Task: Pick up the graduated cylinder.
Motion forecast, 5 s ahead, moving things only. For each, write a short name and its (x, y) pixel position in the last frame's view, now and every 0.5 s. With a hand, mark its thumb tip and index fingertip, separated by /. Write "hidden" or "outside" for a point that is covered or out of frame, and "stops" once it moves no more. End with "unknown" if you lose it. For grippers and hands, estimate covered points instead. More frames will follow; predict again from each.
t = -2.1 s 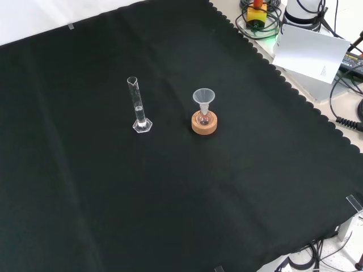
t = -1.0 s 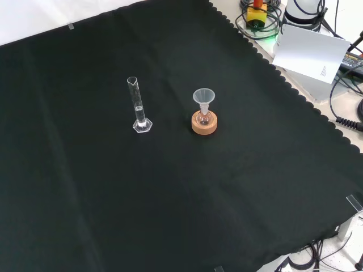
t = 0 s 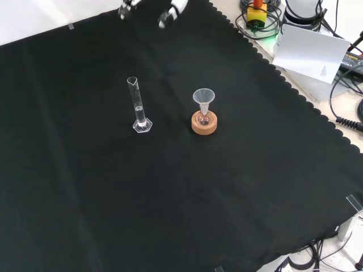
white and black robot hand: (162, 26)/(122, 17) (153, 43)/(114, 36) (151, 64)/(112, 58) (152, 76)/(113, 72) (153, 85)/(114, 83) (153, 93)/(116, 93) (154, 96)/(117, 97) (154, 100)/(117, 100) (152, 103)/(116, 103) (151, 106)/(117, 106) (151, 107)/(119, 108)

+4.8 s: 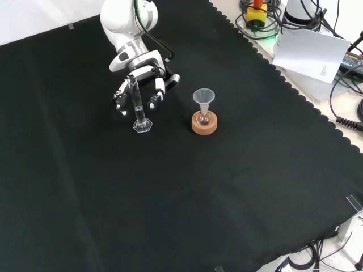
clear glass graduated cylinder: (138, 106) (138, 106) (138, 106) (138, 106) (138, 106) (138, 106) (138, 105) (138, 103) (140, 96) (149, 83) (159, 70)
white and black robot hand: (151, 107)/(118, 107) (150, 107)/(120, 108) (149, 108)/(121, 109) (148, 108)/(123, 110) (148, 108)/(123, 110) (148, 108)/(123, 109) (145, 108)/(129, 108) (145, 107)/(129, 106) (147, 103)/(132, 101) (156, 91)/(142, 88) (166, 78)/(151, 74)

